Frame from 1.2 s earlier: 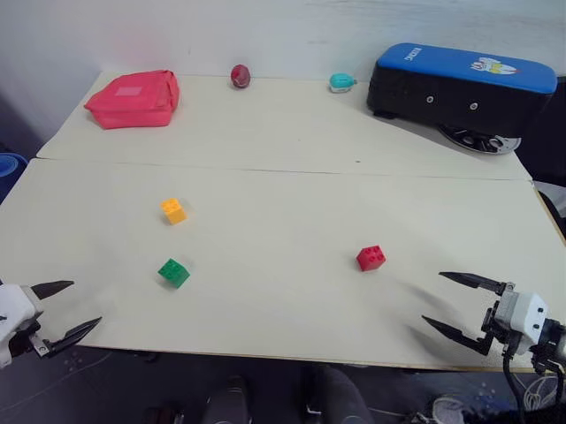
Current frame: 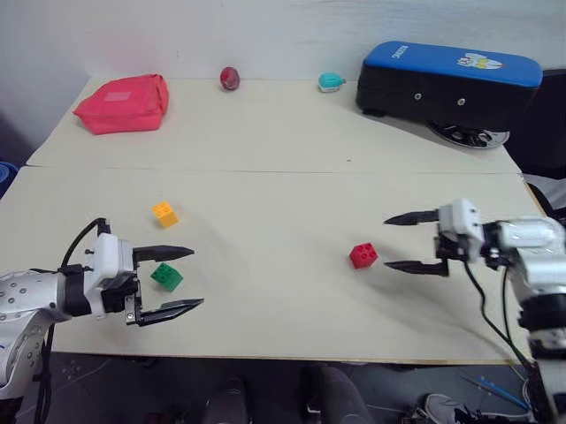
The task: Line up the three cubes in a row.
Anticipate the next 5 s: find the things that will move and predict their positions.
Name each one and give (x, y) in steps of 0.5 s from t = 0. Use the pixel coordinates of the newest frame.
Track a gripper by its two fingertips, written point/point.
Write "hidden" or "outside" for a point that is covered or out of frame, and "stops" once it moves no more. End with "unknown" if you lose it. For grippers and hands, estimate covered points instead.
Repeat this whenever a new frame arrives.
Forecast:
red toy brick: (363, 255) (348, 263) (326, 272) (310, 279) (310, 279) (311, 279) (315, 279) (316, 280) (318, 280) (316, 279) (314, 279)
green toy brick: (166, 276) (167, 277) (166, 277) (165, 277) (165, 277) (166, 277) (171, 273) (217, 269) (262, 264) (274, 273) (273, 277)
left gripper: (195, 252)/(204, 299) (196, 256)/(206, 303) (194, 259)/(205, 306) (174, 263)/(189, 307) (81, 272)/(113, 303) (95, 283)/(129, 304) (155, 269)/(179, 284) (204, 264)/(218, 281) (254, 258)/(257, 277) (240, 260)/(244, 282) (195, 254)/(206, 281)
right gripper: (383, 223)/(383, 263) (349, 239)/(350, 273) (328, 254)/(327, 281) (317, 262)/(316, 288) (349, 244)/(352, 290) (357, 238)/(356, 288) (345, 234)/(345, 287) (362, 249)/(361, 301) (379, 265)/(377, 314) (381, 265)/(377, 315) (378, 258)/(373, 307)

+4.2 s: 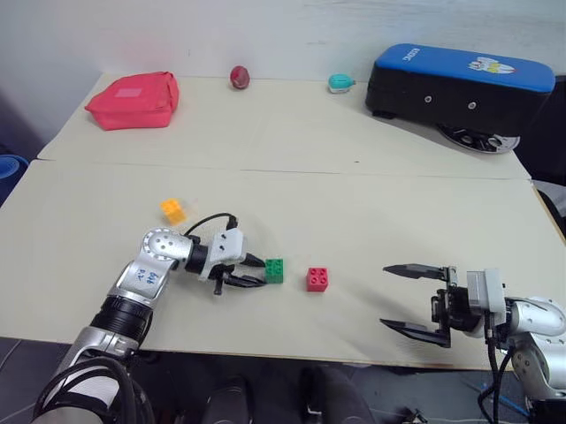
yellow toy brick: (172, 210) (170, 211) (168, 212) (170, 212) (172, 211) (173, 210) (172, 210) (174, 207) (214, 263) (234, 275) (239, 274)
left gripper: (267, 264)/(267, 283) (222, 257)/(229, 282) (176, 251)/(191, 281) (119, 245)/(149, 275) (135, 223)/(161, 250) (151, 201)/(172, 225) (164, 194)/(182, 214) (179, 196)/(189, 211) (228, 256)/(224, 274) (249, 269)/(244, 288) (253, 267)/(250, 285)
right gripper: (383, 269)/(379, 320) (380, 262)/(375, 312) (377, 255)/(371, 304) (372, 249)/(365, 297) (368, 246)/(359, 294) (364, 242)/(354, 291) (365, 242)/(354, 290) (371, 240)/(359, 288) (373, 238)/(362, 288) (372, 243)/(361, 294) (371, 247)/(360, 296)

